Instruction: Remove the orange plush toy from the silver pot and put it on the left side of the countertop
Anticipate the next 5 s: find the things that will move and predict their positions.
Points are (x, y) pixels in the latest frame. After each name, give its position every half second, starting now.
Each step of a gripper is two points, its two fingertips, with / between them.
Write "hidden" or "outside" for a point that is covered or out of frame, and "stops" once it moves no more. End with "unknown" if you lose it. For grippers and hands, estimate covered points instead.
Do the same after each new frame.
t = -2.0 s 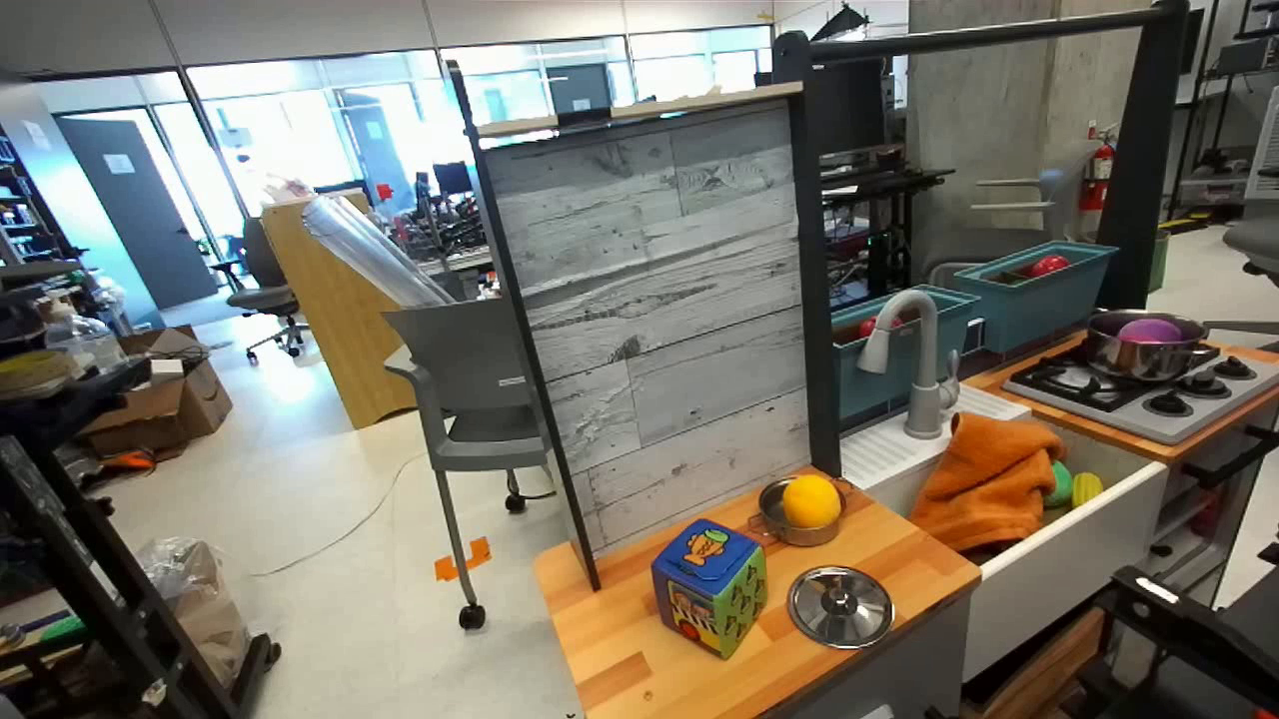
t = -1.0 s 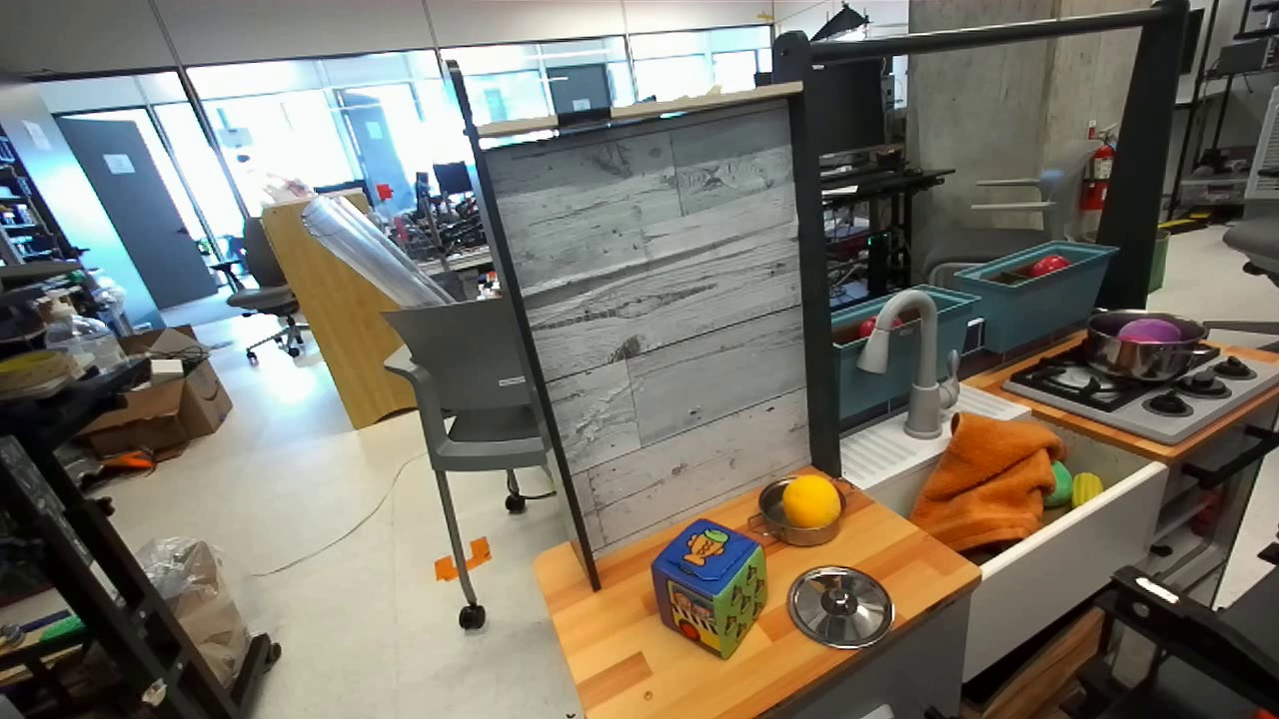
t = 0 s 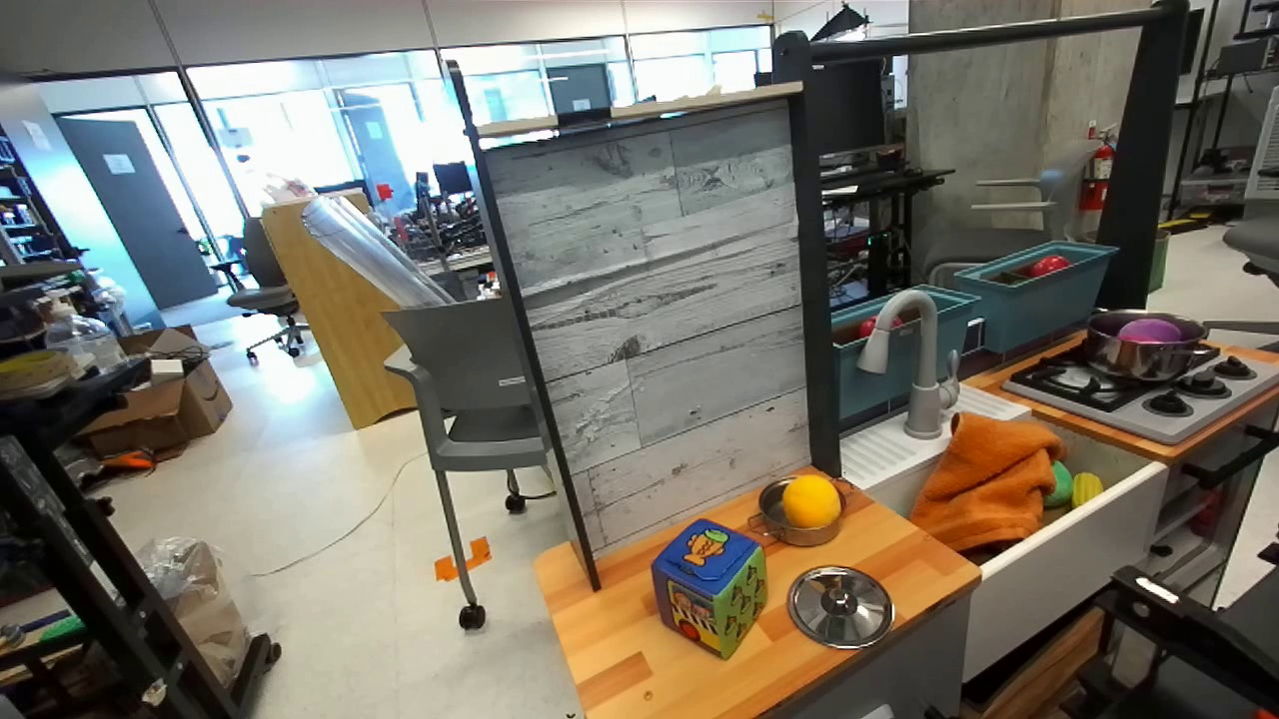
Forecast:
gripper: outside outside outside (954, 108)/(859, 111) (912, 203)/(825, 210) (911, 256)/(833, 266) (879, 330)/(808, 344) (876, 390)/(809, 411) (904, 428)/(839, 462) (892, 435)/(839, 479) (855, 456)/(809, 503)

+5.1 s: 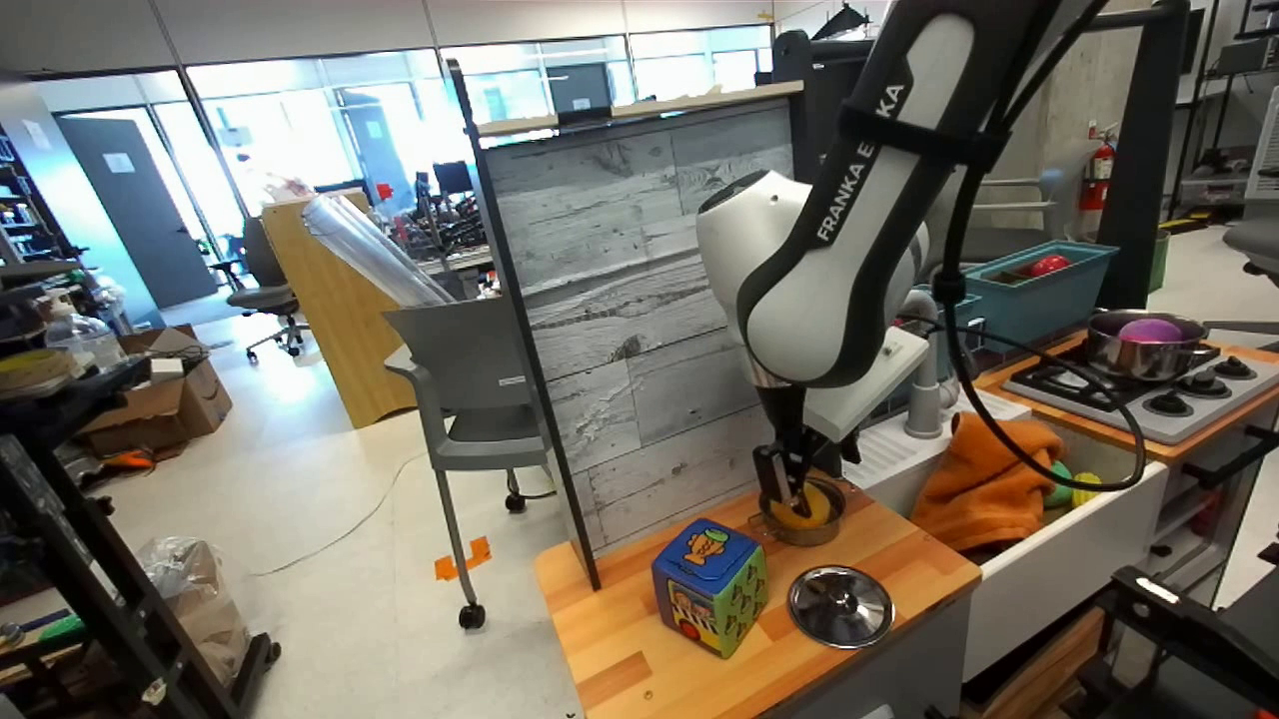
orange plush ball: (809, 501) (813, 499) (811, 499) (811, 499) (811, 499) (811, 499) (811, 499) (812, 499) (815, 495) (810, 493) (796, 474)
gripper: (852, 459)/(807, 508) (836, 478)/(797, 522) (828, 469)/(793, 508) (816, 471)/(799, 489) (805, 474)/(805, 474) (822, 459)/(803, 480) (846, 437)/(800, 484) (844, 443)/(795, 491) (849, 484)/(811, 522) (840, 500)/(827, 513) (824, 478)/(814, 487)

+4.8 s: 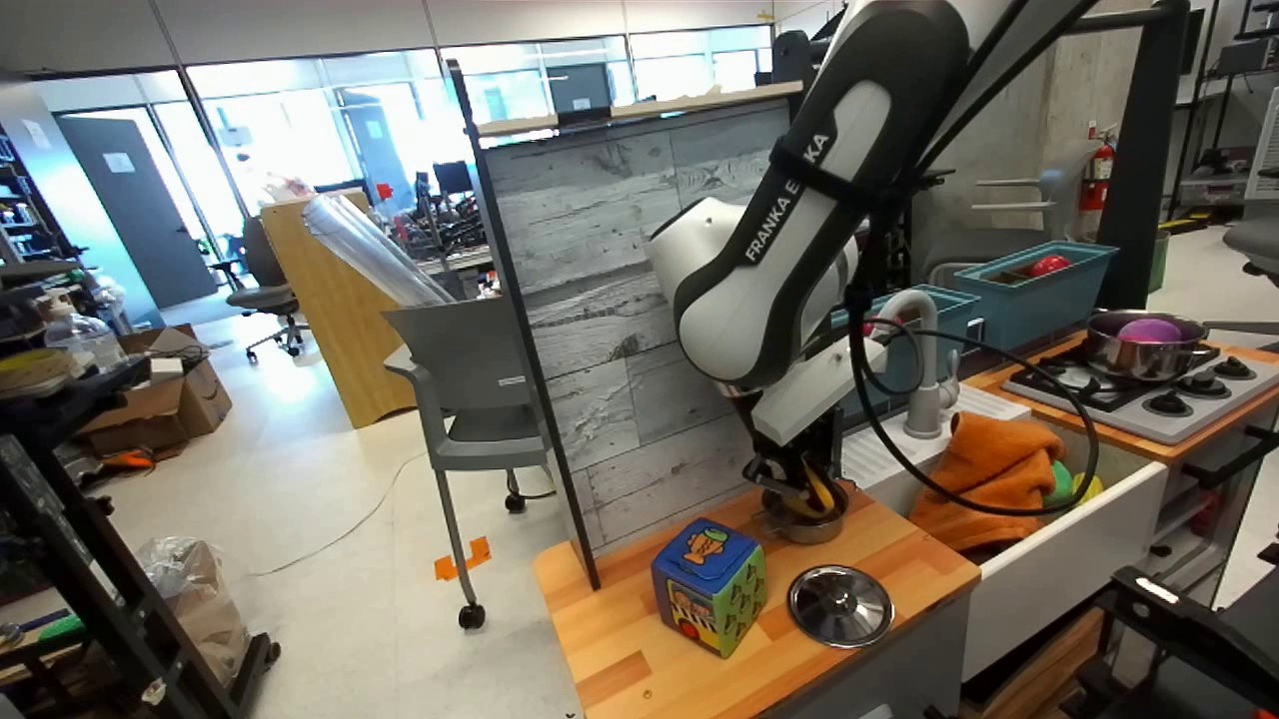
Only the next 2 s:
orange plush ball: (807, 491) (781, 453) (776, 484) (749, 513) (718, 512)
gripper: (831, 493)/(821, 503) (804, 452)/(794, 460) (803, 487)/(797, 498) (777, 507)/(773, 520) (788, 474)/(779, 494)

